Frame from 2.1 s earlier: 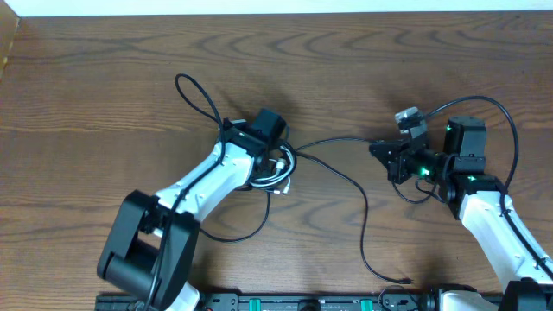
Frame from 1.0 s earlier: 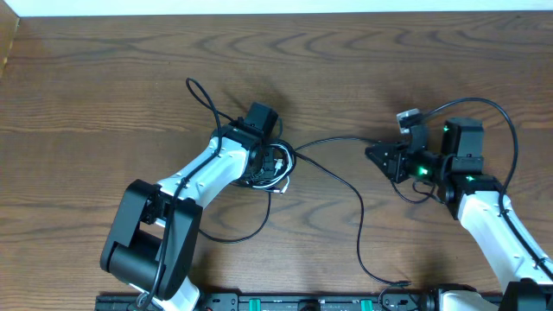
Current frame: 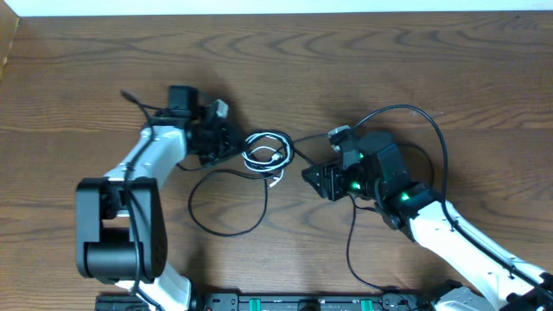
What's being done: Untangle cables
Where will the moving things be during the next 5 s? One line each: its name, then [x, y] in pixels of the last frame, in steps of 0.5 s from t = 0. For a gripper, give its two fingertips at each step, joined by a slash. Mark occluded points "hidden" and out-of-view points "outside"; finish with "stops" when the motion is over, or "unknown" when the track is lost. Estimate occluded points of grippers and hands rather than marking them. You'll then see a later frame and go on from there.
white cable: [268, 155] [271, 153] [273, 152] [274, 153] [275, 150] [276, 144] [279, 142] [292, 150] [303, 165] [299, 163] [289, 157]
long looped black cable: [308, 177] [308, 177] [309, 177] [309, 176] [310, 176] [310, 175] [311, 177] [315, 181] [323, 189] stops
robot's left gripper: [245, 147]/[246, 146] [254, 143]/[255, 142] [266, 145]/[266, 144] [268, 145]/[268, 144] [270, 144]/[272, 141] [265, 146]/[273, 138] [264, 145]/[265, 144] [231, 153]/[232, 152] [213, 154]/[214, 153] stops
robot's right gripper: [303, 172]/[318, 167] [286, 165]/[305, 157] [271, 180]/[290, 168] [267, 164]/[282, 154] [273, 153]/[273, 153] [278, 134]/[278, 134] [285, 133]/[285, 133] [314, 143]/[314, 143] [343, 165]/[343, 165] [344, 165]/[359, 166] [312, 154]/[326, 156]

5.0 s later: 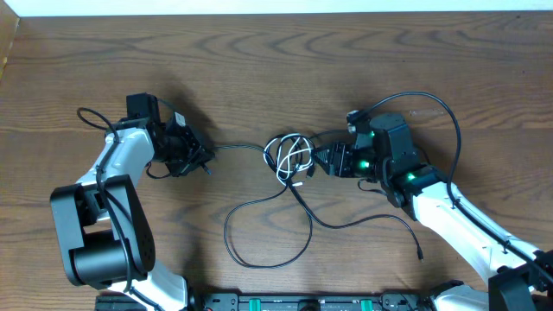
white cable: [289, 157] [290, 156] [288, 155] [287, 154] [287, 154] [287, 154] [287, 155] [287, 155] [280, 161] [271, 168] [272, 167]
coiled black cable: [302, 175] [302, 175] [301, 175] [300, 174] [300, 174] [300, 174] [300, 174] [300, 174] [295, 183] [290, 195] [291, 193]
robot's left gripper: [212, 155]/[212, 154] [212, 155]/[212, 154] [211, 155]/[212, 154] [211, 155]/[212, 154] [211, 155]/[212, 154] [211, 155]/[212, 154] [211, 155]/[212, 154] [211, 155]/[212, 154] [211, 155]/[212, 154] [204, 164]/[220, 146] [213, 157]/[233, 139]
robot's right gripper: [312, 154]/[326, 156] [285, 172]/[300, 174] [276, 174]/[286, 176] [274, 169]/[287, 171] [275, 165]/[289, 169] [273, 164]/[289, 166] [267, 168]/[284, 169] [276, 167]/[276, 167] [273, 135]/[273, 135] [301, 135]/[301, 135] [310, 140]/[310, 140]

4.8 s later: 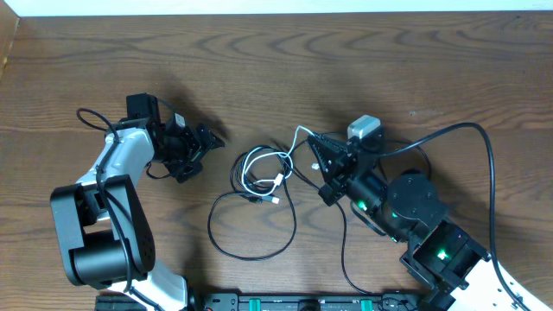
white cable: [272, 168] [271, 166] [271, 166] [271, 165] [268, 162] [264, 155] [283, 160] [270, 168] stops
coiled black cable: [291, 194] [289, 191] [289, 191] [289, 191] [285, 188] [276, 180] [286, 183] stops
robot's left gripper: [201, 166]/[223, 144] [232, 148]/[246, 141] [237, 145]/[255, 142] [241, 150]/[254, 148] [239, 150]/[240, 150] [224, 148]/[225, 148] [242, 144]/[243, 144] [250, 143]/[251, 142] stops
robot's right gripper: [311, 138]/[311, 138] [312, 139]/[312, 139] [309, 141]/[309, 141] [309, 141]/[309, 141] [309, 142]/[309, 142] [339, 145]/[339, 145] [364, 161]/[377, 161] [320, 157]/[338, 159] [282, 145]/[287, 148] [261, 160]/[266, 162] [258, 156]/[264, 158]

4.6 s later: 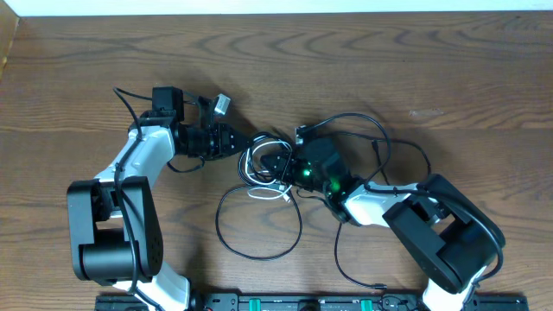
white cable: [269, 170] [268, 170] [268, 170] [266, 169] [263, 170] [262, 172] [266, 171] [278, 165] [283, 160] [271, 158] [264, 157]
long looped black cable: [319, 188] [319, 188] [319, 188] [319, 188] [319, 188] [319, 188] [320, 188] [325, 187] [330, 185] [333, 187] [335, 187]
robot's left gripper: [251, 143]/[251, 143] [251, 143]/[251, 143] [251, 143]/[251, 143] [251, 143]/[251, 142] [250, 142]/[251, 142] [250, 142]/[251, 142] [250, 142]/[251, 142] [250, 142]/[251, 142] [248, 143]/[249, 142] [220, 152]/[222, 151] [204, 161]/[233, 144]
robot's right gripper: [263, 158]/[268, 160] [258, 156]/[264, 157] [254, 158]/[259, 160] [252, 157]/[258, 158] [248, 155]/[254, 155] [247, 155]/[247, 155] [266, 157]/[266, 157] [293, 154]/[293, 154] [368, 143]/[368, 143] [421, 150]/[422, 150] [393, 145]/[428, 162]

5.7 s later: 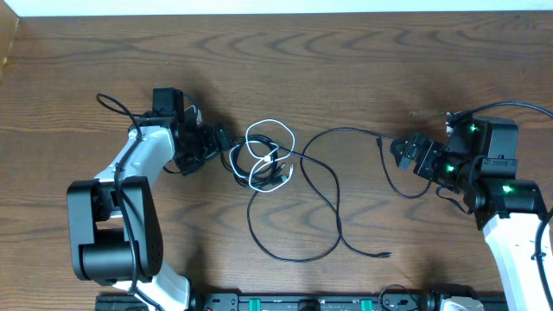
robot's right gripper: [393, 145]/[428, 161] [393, 146]/[428, 161] [393, 146]/[428, 161] [393, 146]/[428, 161] [393, 144]/[428, 160] [388, 131]/[410, 136] [309, 150]/[344, 141] [249, 150]/[282, 129] [234, 148]/[267, 125] [235, 145]/[266, 122] [250, 157]/[264, 146]

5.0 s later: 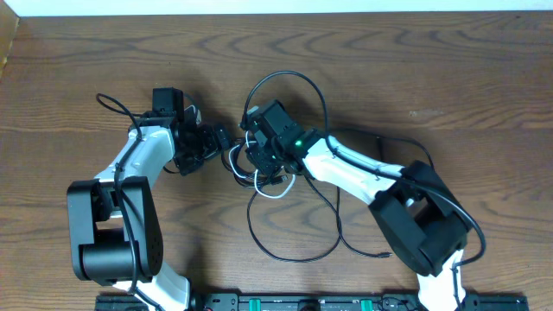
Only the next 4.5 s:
robot's left gripper: [203, 160]/[233, 143] [203, 160]/[233, 143] [203, 160]/[233, 143] [202, 160]/[231, 143] [202, 160]/[231, 141] [176, 179]/[199, 150] [154, 191]/[175, 159] stops
robot's right gripper: [250, 157]/[264, 146] [243, 156]/[253, 149] [242, 161]/[253, 152] [227, 146]/[242, 136] [218, 159]/[234, 149] [217, 160]/[237, 148] [217, 165]/[232, 158] [220, 168]/[232, 164] [222, 169]/[227, 168] [225, 165]/[225, 165]

